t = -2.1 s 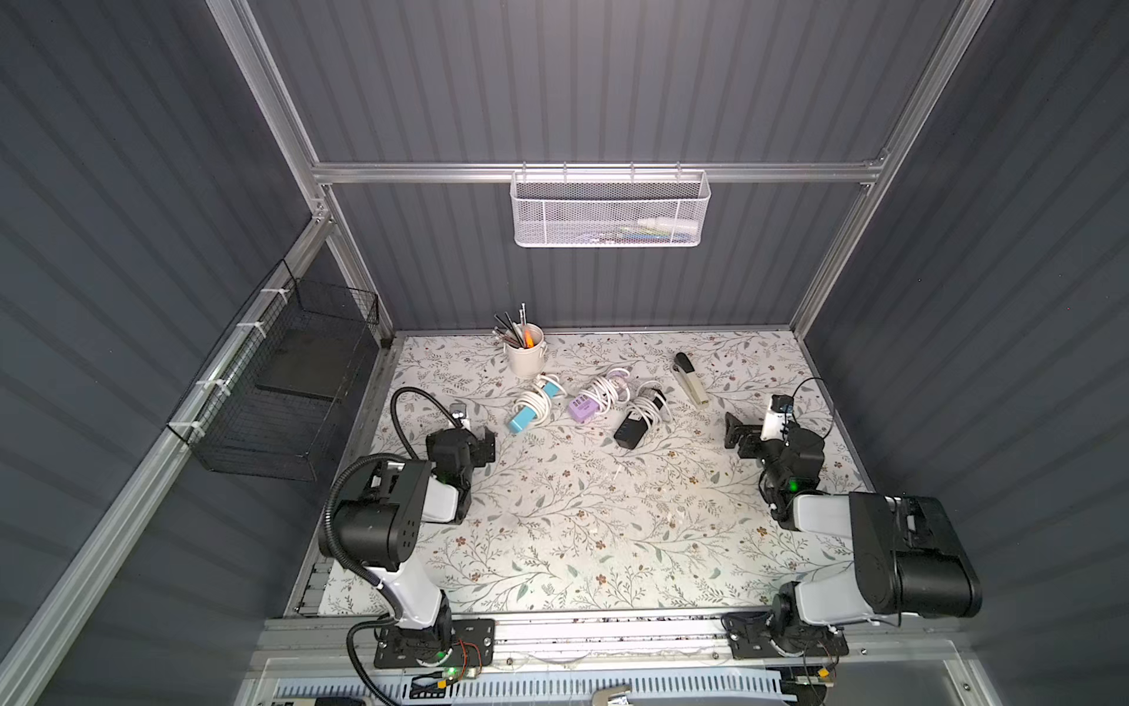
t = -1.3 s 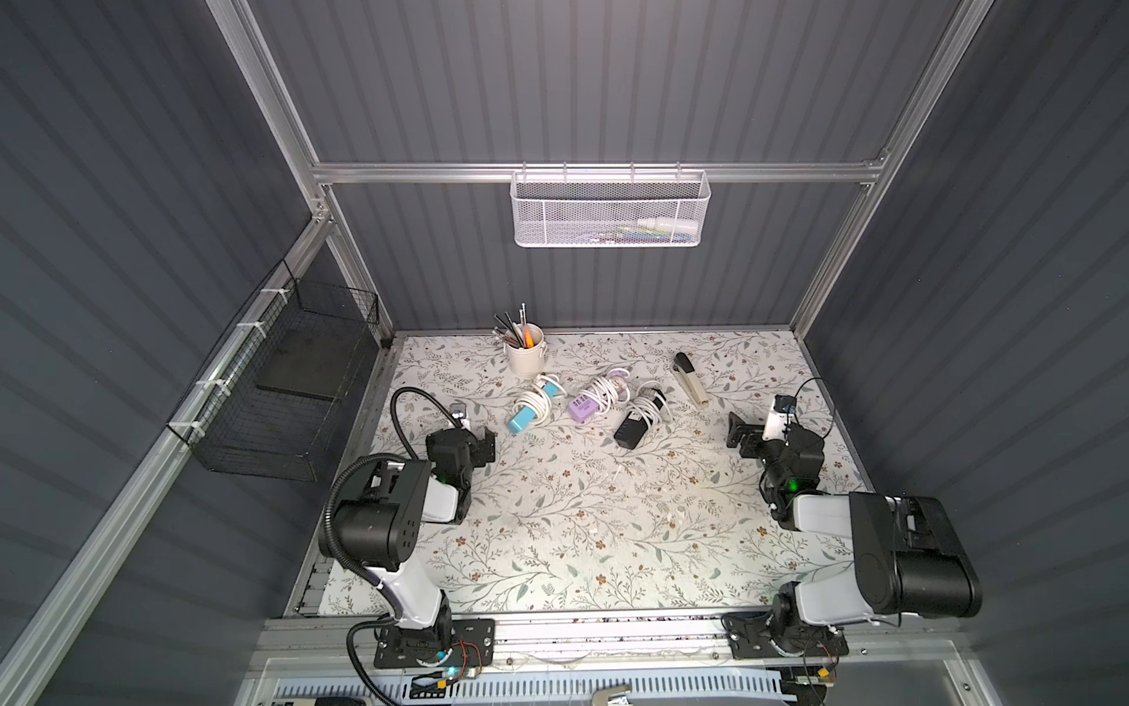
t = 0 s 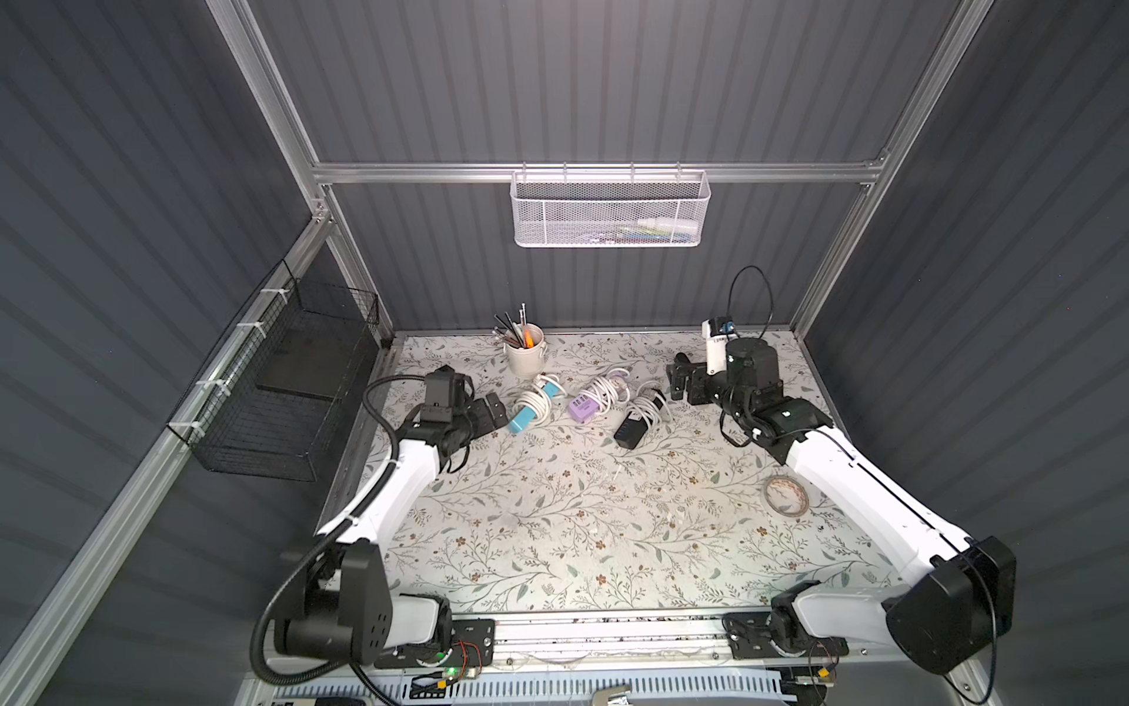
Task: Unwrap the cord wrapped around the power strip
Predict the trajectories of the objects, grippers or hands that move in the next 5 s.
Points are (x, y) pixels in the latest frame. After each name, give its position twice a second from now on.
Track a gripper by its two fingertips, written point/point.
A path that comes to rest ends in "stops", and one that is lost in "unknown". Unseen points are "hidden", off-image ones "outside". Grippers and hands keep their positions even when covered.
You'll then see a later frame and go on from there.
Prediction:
robot's left gripper: (466, 427)/(503, 409) (501, 458)/(515, 427) (512, 444)/(506, 413) (501, 410)/(514, 383) (484, 435)/(523, 429) (490, 432)/(530, 437) (500, 423)/(534, 432) (508, 412)/(536, 422) (506, 418)/(531, 427) stops
robot's right gripper: (670, 369)/(714, 364) (660, 385)/(703, 377) stops

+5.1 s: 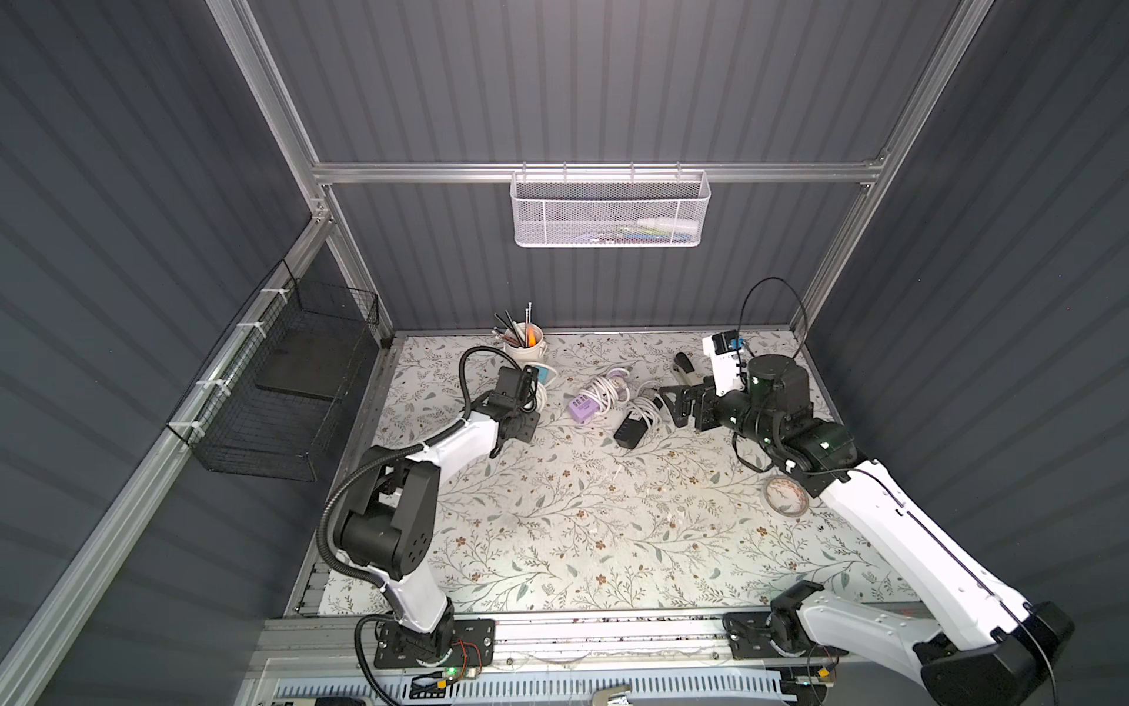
blue power strip: (534, 392) (589, 394) (611, 400) (636, 412) (650, 417) (642, 400) stops
white cord with plug: (538, 388) (593, 390) (616, 396) (642, 408) (656, 412) (647, 394) stops
robot's left gripper: (517, 415)/(528, 420) (566, 417)/(576, 425) (599, 426)/(608, 436) (605, 425)/(612, 438) (609, 422)/(612, 433) (606, 407)/(609, 417) (609, 409)/(613, 418) (612, 412)/(615, 421) (611, 412)/(615, 421) (610, 406)/(620, 424) (595, 392)/(621, 420)
robot's right gripper: (663, 390)/(703, 380) (657, 393)/(695, 381) (648, 400)/(684, 388) (678, 371)/(687, 397) (680, 377)/(685, 408) (675, 388)/(678, 421) (671, 373)/(672, 406) (657, 371)/(660, 405) (655, 375)/(656, 399) stops

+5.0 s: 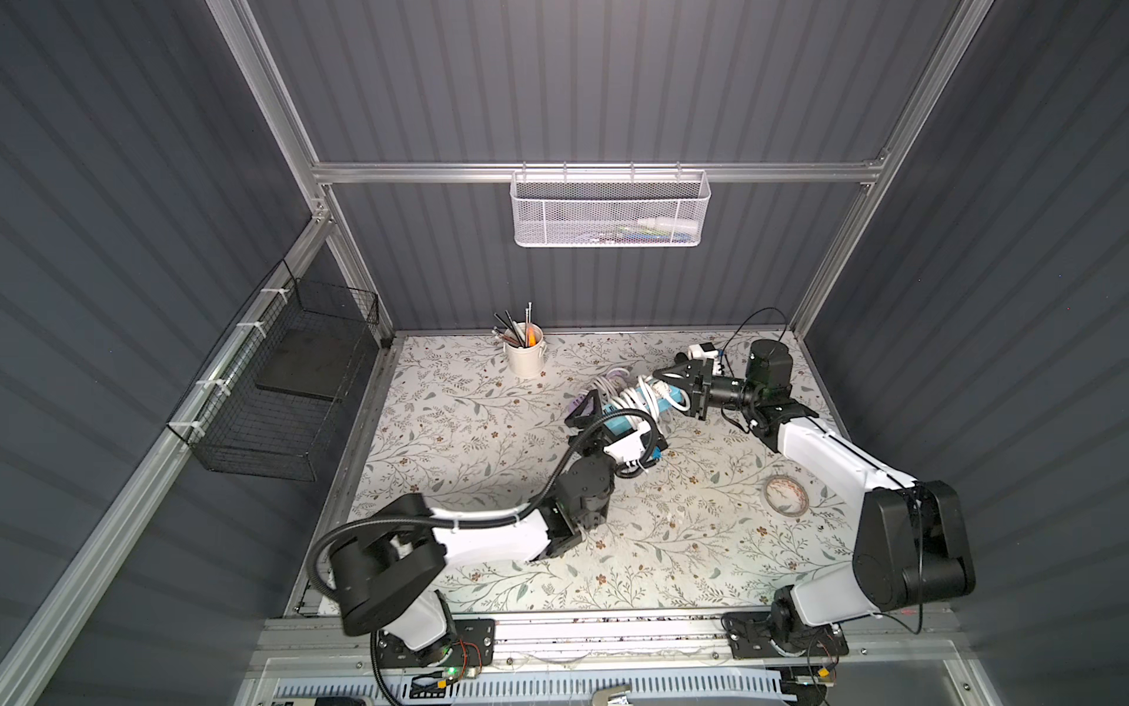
blue power strip: (646, 406) (648, 384) (656, 368) (654, 357) (645, 357) (636, 359) (632, 364) (633, 367) (630, 359) stops
white cord with plug: (649, 401) (652, 383) (662, 366) (662, 354) (653, 355) (645, 356) (642, 359) (644, 362) (641, 356) stops
robot's left gripper: (595, 392)/(621, 420) (561, 374)/(607, 403) (560, 375)/(597, 390) (586, 371)/(606, 380) (597, 366)/(607, 371) (600, 363)/(606, 367) (604, 365)/(605, 366) (606, 370)/(609, 372) (602, 350)/(608, 353) stops
robot's right gripper: (655, 376)/(655, 390) (668, 357)/(668, 369) (677, 342)/(675, 352) (681, 327)/(676, 335) (668, 333)/(664, 340) (660, 331)/(656, 338) (657, 332)/(653, 337) (667, 326)/(662, 342) (705, 341)/(731, 341) (683, 383)/(703, 376) (659, 377)/(679, 370)

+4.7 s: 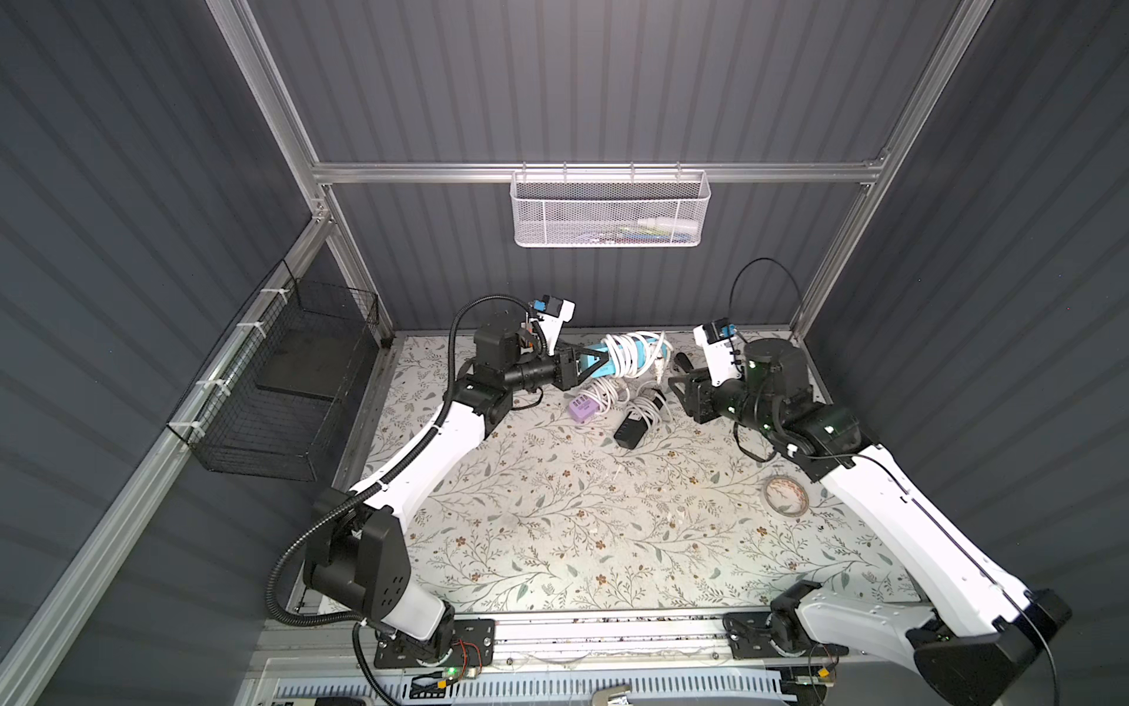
robot's right gripper: (669, 381)/(689, 374) (657, 371)/(676, 365) (654, 372)/(671, 366) (659, 369)/(663, 368) (649, 368)/(654, 366) (659, 365)/(663, 364) (645, 368)/(650, 366) (665, 373)/(669, 372) (645, 370)/(649, 369) (667, 372)/(671, 371) (646, 370)/(651, 369)

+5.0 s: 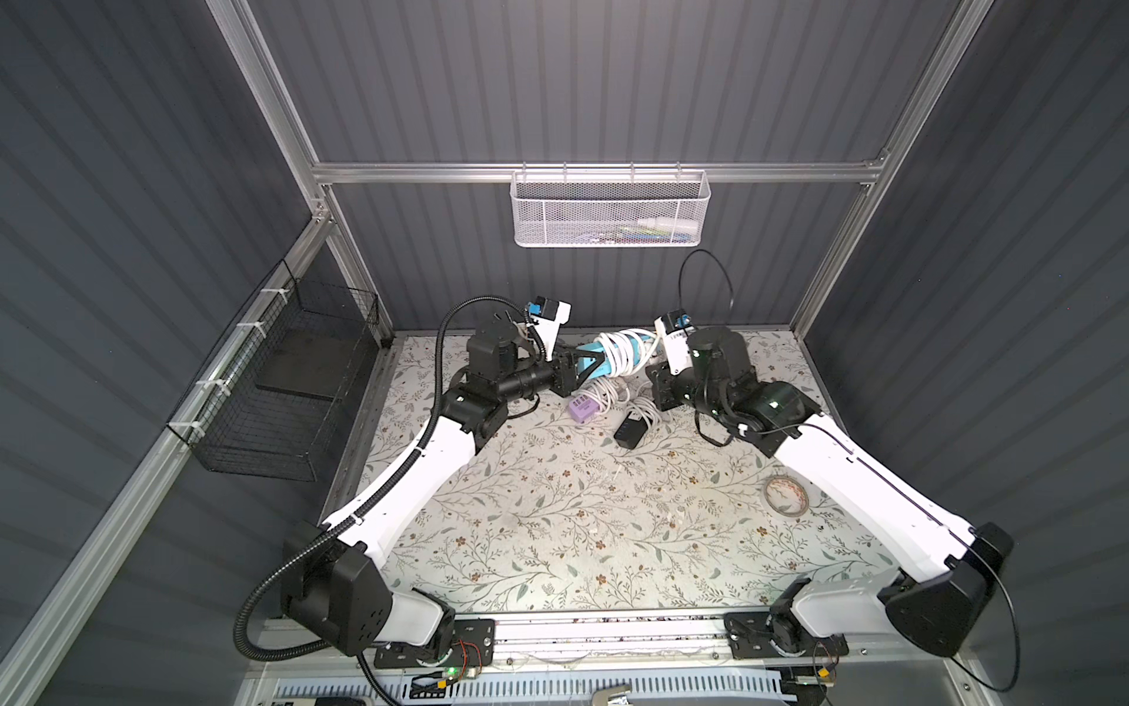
blue power strip: (616, 355) (628, 357) (626, 357) (626, 357) (626, 357) (630, 353) (622, 352) (590, 349) (579, 342) (591, 332) (619, 358)
white cord with plug: (626, 351) (639, 353) (637, 353) (637, 353) (637, 353) (640, 349) (634, 349) (612, 346) (604, 342) (614, 336) (639, 345)
robot's left gripper: (594, 353)/(603, 357) (600, 352)/(609, 356) (593, 353)/(603, 357) (599, 350)/(608, 355) (597, 352)/(607, 356) (602, 348)/(611, 353) (595, 350)/(605, 354) (568, 343)/(579, 345) (561, 346)/(572, 348) (566, 334)/(576, 335) (596, 354)/(604, 356)
robot's right gripper: (646, 370)/(651, 369) (665, 370)/(669, 369) (649, 374)/(654, 372) (666, 369)/(670, 368) (655, 372)/(659, 371) (670, 366)/(674, 364) (652, 369)/(657, 368) (682, 361)/(687, 359) (677, 370)/(681, 369) (660, 388)/(664, 388) (690, 333)/(693, 334)

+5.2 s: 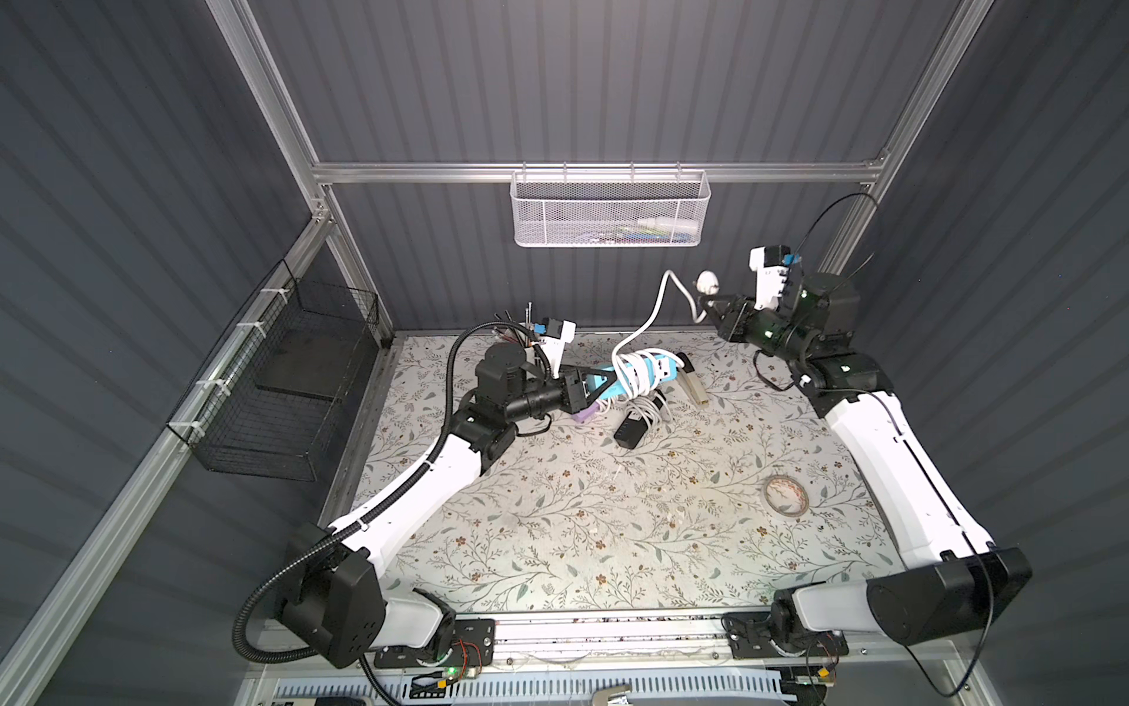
blue power strip: (632, 376) (607, 372) (595, 335) (589, 321) (589, 318) (606, 328) (632, 342) (632, 341) (637, 330) stops
white cord with plug: (649, 351) (647, 348) (638, 344) (637, 347) (640, 354) (653, 364) (669, 376) (669, 376) (672, 371) stops
robot's left gripper: (604, 374)/(612, 375) (582, 365)/(593, 368) (568, 319)/(579, 323) (565, 327)/(576, 333) (562, 318)/(573, 324) (591, 335)/(600, 342) (605, 343)/(613, 350) (606, 340)/(614, 348) (608, 329)/(616, 335) stops
robot's right gripper: (705, 297)/(708, 298) (762, 309)/(766, 309) (739, 399)/(743, 400) (760, 429)/(764, 431) (786, 453)/(788, 457) (781, 460)/(783, 464) (776, 430)/(793, 458) (709, 395)/(736, 402) (647, 408)/(670, 393) (638, 391)/(659, 376) (647, 381)/(648, 380)

